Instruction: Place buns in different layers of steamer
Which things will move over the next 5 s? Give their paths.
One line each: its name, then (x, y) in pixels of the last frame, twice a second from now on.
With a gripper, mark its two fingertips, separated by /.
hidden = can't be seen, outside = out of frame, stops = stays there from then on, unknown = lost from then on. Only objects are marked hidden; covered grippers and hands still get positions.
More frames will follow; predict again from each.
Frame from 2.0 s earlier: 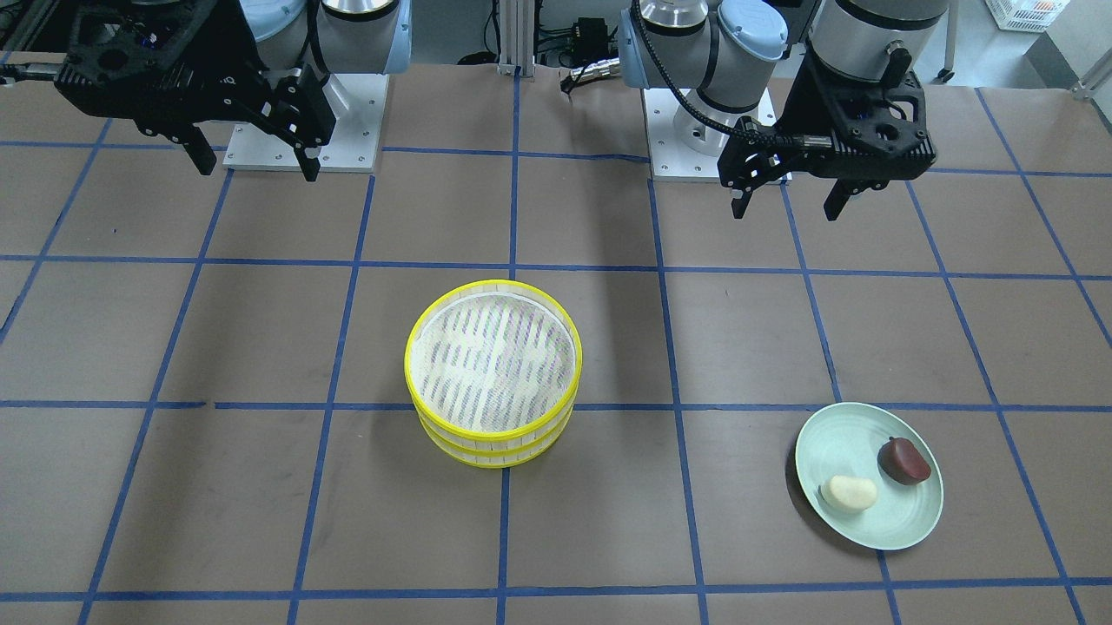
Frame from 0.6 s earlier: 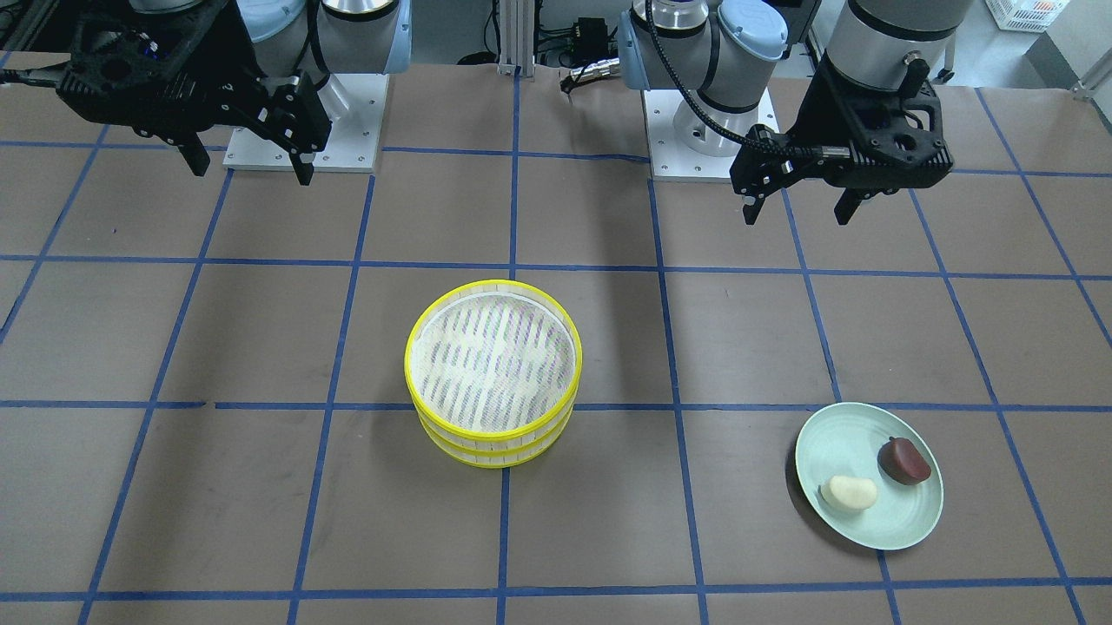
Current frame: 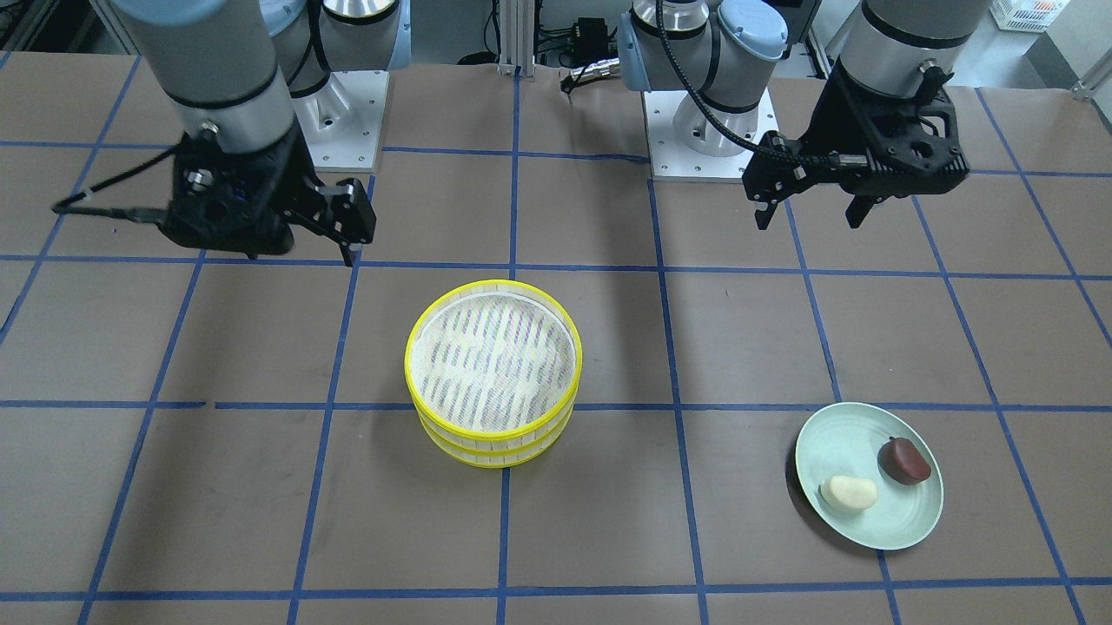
yellow-rimmed steamer layer: (493, 363) (493, 363) (493, 363) (493, 363) (493, 360) (493, 358) (439, 300) (381, 237) (343, 197) (335, 192) (328, 186)
white bun: (850, 493) (850, 493) (850, 493) (850, 493) (850, 493) (850, 493) (850, 496) (851, 498) (840, 498) (813, 493) (785, 488)
robot's left gripper: (846, 225)/(763, 227) (912, 286)/(833, 294) (915, 376)/(837, 371) (920, 424)/(847, 398) (905, 465)/(840, 428) (892, 503)/(833, 457) (892, 512)/(838, 463) (887, 514)/(838, 469) (875, 504)/(859, 489) (888, 494)/(883, 490) (841, 482)/(837, 480)
robot's right gripper: (349, 260)/(261, 253) (422, 336)/(348, 333) (436, 351)/(376, 349) (427, 357)/(388, 355) (414, 356)/(403, 356) (409, 352)/(403, 352) (366, 307)/(360, 307) (278, 224)/(271, 223) (233, 174)/(225, 173) stops

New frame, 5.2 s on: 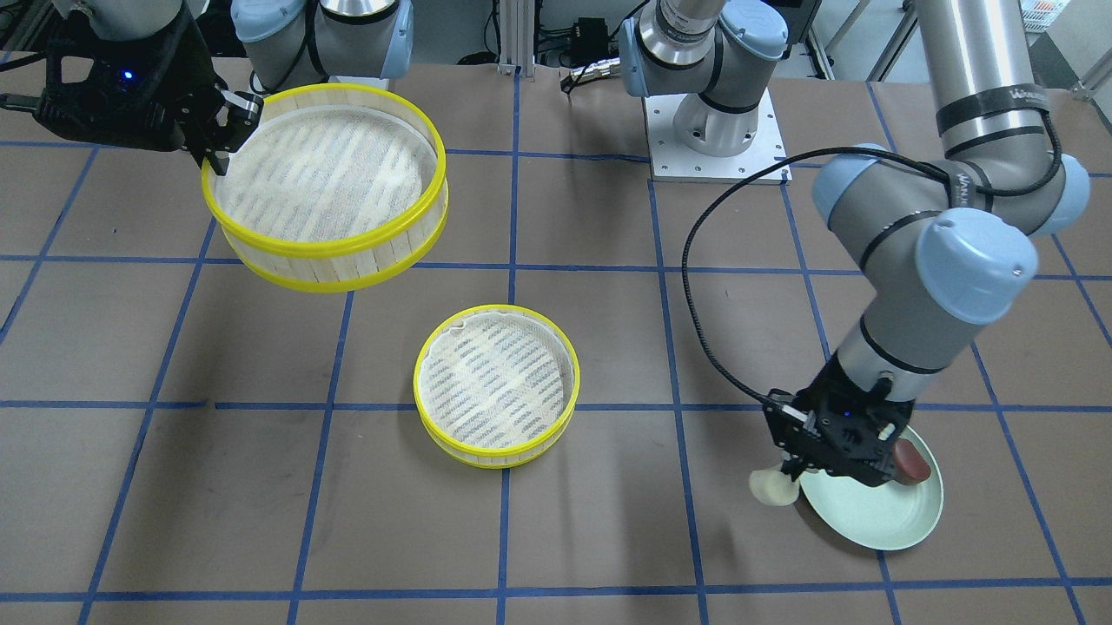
yellow-rimmed steamer layer: (325, 184) (322, 182) (321, 181) (321, 181) (321, 181) (322, 186) (324, 198) (371, 244) (461, 323) (493, 353) (498, 363)
white bun: (773, 486) (637, 454) (567, 436) (542, 429) (517, 421) (502, 418) (497, 421) hidden hidden hidden hidden
robot's left gripper: (787, 474)/(783, 472) (641, 443)/(637, 441) (561, 416)/(558, 414) (520, 387)/(515, 384) (533, 390)/(500, 369) (570, 398)/(508, 362) (627, 410)/(560, 380) (776, 429)/(702, 415) (874, 420)/(801, 418) (914, 414)/(844, 421) (939, 417)/(875, 433)
robot's right gripper: (222, 169)/(214, 168) (219, 165)/(211, 164) (218, 165)/(210, 164) (219, 165)/(211, 164) (219, 165)/(211, 164) (219, 165)/(211, 164) (219, 168)/(211, 167) (262, 238)/(254, 237) (367, 322)/(360, 321) (404, 353)/(397, 353) (407, 360)/(401, 359)

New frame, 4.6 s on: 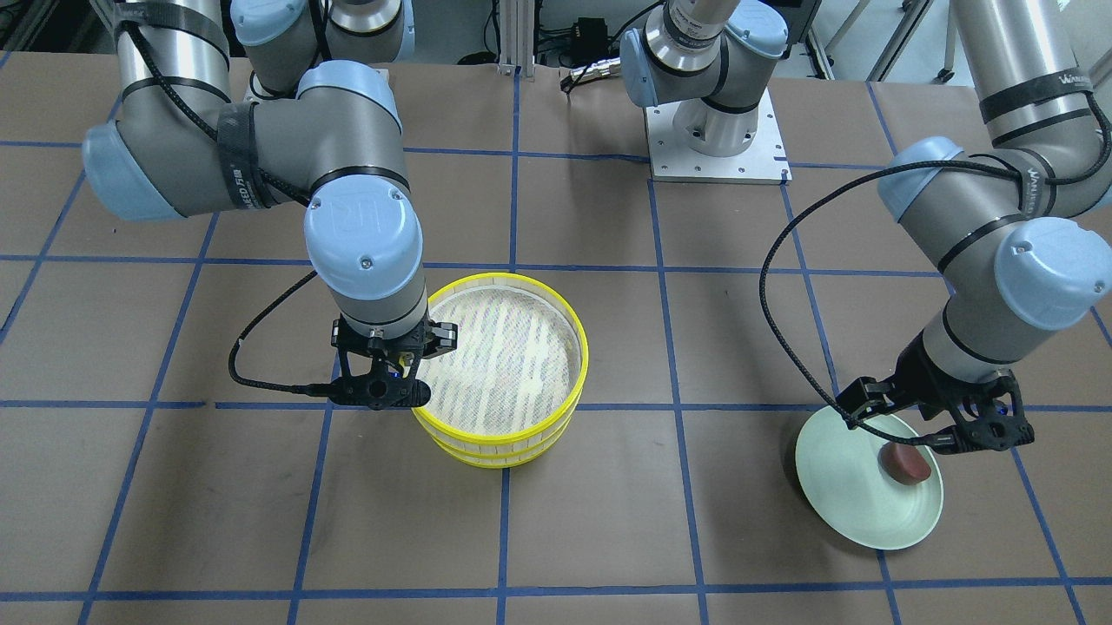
brown bun: (903, 460) (903, 460) (903, 460) (903, 460) (903, 460) (903, 460) (903, 463) (878, 469) (784, 444) (662, 404) (540, 365)
robot's left gripper: (919, 415)/(850, 424) (948, 417)/(886, 434) (948, 420)/(891, 442) (934, 436)/(884, 457) (924, 445)/(884, 462) (922, 453)/(889, 467) (905, 463)/(900, 465) (893, 464)/(888, 465) (798, 441)/(792, 441) (625, 388)/(619, 387) (538, 353)/(530, 352)
robot's right gripper: (406, 357)/(399, 357) (408, 361)/(402, 361) (413, 364)/(407, 364) (410, 361)/(404, 361) (412, 357)/(405, 357) (430, 341)/(372, 340) (402, 240)/(317, 238) (357, 173)/(265, 168) (324, 182)/(229, 176) (322, 189)/(226, 184) (323, 189)/(227, 185)

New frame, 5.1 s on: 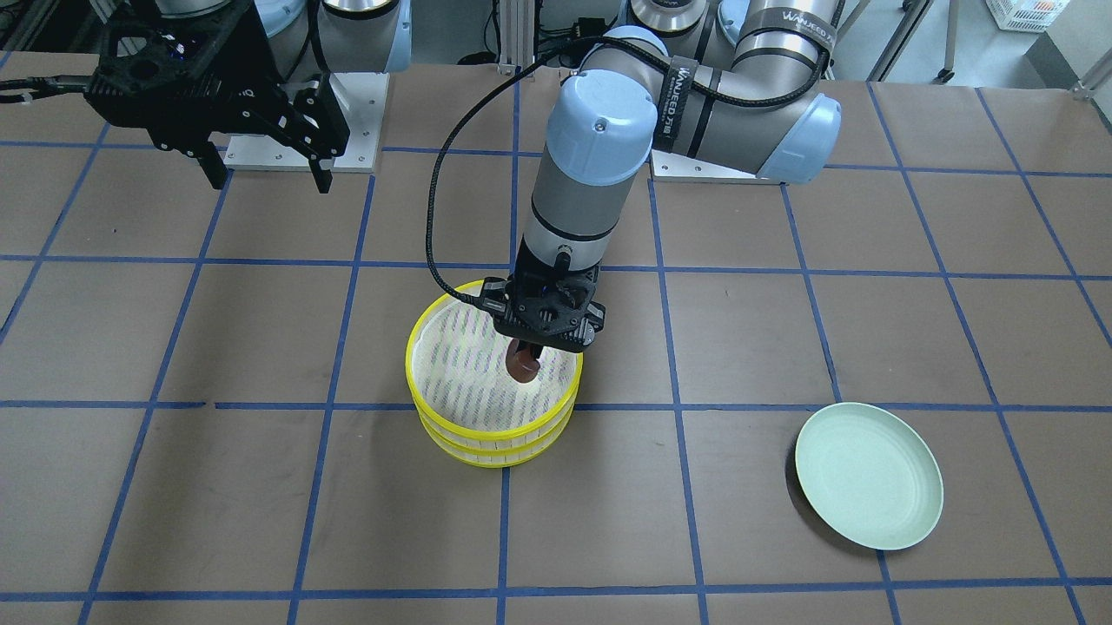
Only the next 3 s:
brown bun: (523, 359) (538, 352) (552, 344) stops
robot's left gripper: (533, 352)/(525, 350) (543, 346)/(484, 331) (569, 345)/(494, 326) (701, 331)/(614, 321) (823, 252)/(731, 251) (833, 218)/(743, 220) (835, 206)/(743, 207)

